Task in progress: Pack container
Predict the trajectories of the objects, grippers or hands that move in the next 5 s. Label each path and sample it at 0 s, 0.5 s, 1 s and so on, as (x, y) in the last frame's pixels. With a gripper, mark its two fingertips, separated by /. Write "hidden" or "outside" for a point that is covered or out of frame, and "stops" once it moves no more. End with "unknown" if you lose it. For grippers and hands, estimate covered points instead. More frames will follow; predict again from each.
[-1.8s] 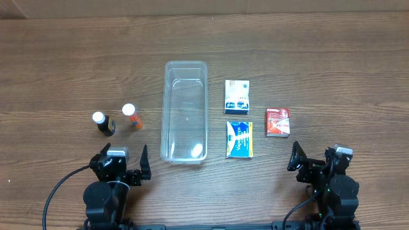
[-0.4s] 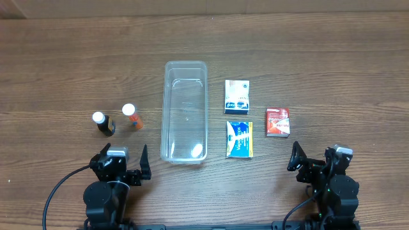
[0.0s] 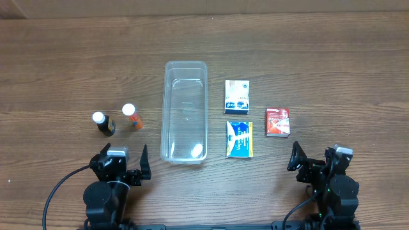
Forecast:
white and blue Hansaplast box: (237, 96) (237, 96) (237, 96) (237, 96) (237, 96) (237, 96) (237, 96) (237, 96) (237, 96) (237, 96) (216, 93)
robot's right gripper: (295, 146)/(326, 151) (295, 146)/(326, 151) (295, 146)/(326, 151) (295, 146)/(326, 151) (295, 146)/(326, 151) (295, 146)/(326, 151) (290, 131)/(319, 130) (286, 86)/(314, 91) (229, 77)/(259, 80) (225, 98)/(253, 99) (232, 100)/(253, 102)

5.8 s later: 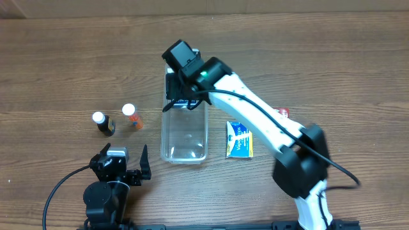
white and blue Hansaplast box: (182, 88) (183, 96) stops
blue VapoDrops box: (240, 139) (240, 139) (240, 139) (240, 140) (233, 120) (206, 104) (179, 130) (179, 134) stops
robot's right gripper: (174, 92)/(195, 91) (169, 89)/(194, 88) (229, 87)/(264, 89) (231, 148)/(262, 146) (236, 144)/(256, 143) (189, 112)/(213, 109) (174, 133)/(196, 130) (179, 117)/(213, 114) (266, 110)/(298, 113) (263, 124)/(292, 126) (267, 123)/(288, 127)

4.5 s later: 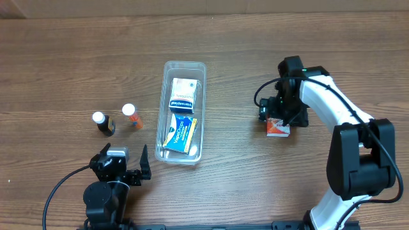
red Panadol box: (277, 122) (277, 121) (226, 82) (181, 91) (180, 84) stops
robot's left gripper: (110, 146)/(144, 147) (110, 146)/(144, 147) (110, 146)/(144, 147) (110, 146)/(144, 147) (110, 146)/(144, 147) (109, 145)/(143, 145) (65, 126)/(105, 111) (57, 117)/(91, 101) (89, 122)/(110, 115) (96, 123)/(107, 120) (98, 128)/(107, 125)
robot's right gripper: (263, 124)/(292, 126) (267, 123)/(288, 127) (212, 82)/(234, 83) (171, 89)/(194, 89) (201, 59)/(234, 64) (309, 45)/(335, 69) stops

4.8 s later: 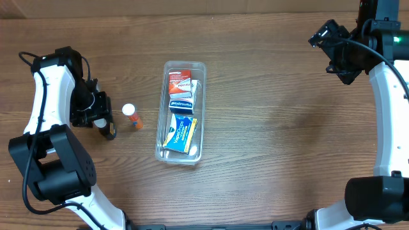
dark bottle with white cap: (105, 128) (101, 123) hidden hidden (196, 125) (197, 123) stops
orange tube with white cap: (132, 116) (132, 116) (132, 116) (132, 116) (132, 116) (132, 116) (132, 116) (132, 117) (130, 116) (150, 101) (183, 81)
robot's left gripper: (94, 128)/(111, 122) (94, 122)/(102, 120) (132, 70)/(142, 68) (186, 103)/(194, 100) (186, 107)/(200, 102) (185, 113)/(199, 109) (99, 90)/(128, 78) (109, 110)/(132, 104) (122, 114)/(131, 111) (123, 82)/(134, 80) (178, 78)/(188, 79)

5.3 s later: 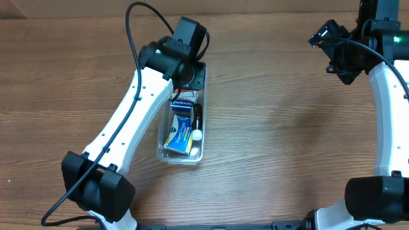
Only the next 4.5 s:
orange tube with white cap: hidden (196, 90) (198, 96) (199, 99) stops
robot's left gripper: (184, 79)/(194, 79) (182, 94)/(208, 94) (128, 60)/(164, 54) (65, 71)/(120, 67) (68, 93)/(115, 91) (114, 141)/(148, 144) (118, 145)/(151, 148) stops
robot's right gripper: (311, 45)/(336, 70) (311, 45)/(336, 70) (311, 45)/(336, 70) (311, 45)/(336, 70) (311, 45)/(336, 70) (311, 45)/(336, 70) (310, 45)/(336, 70) (318, 41)/(351, 60) (297, 133)/(334, 130) (285, 147)/(316, 145)

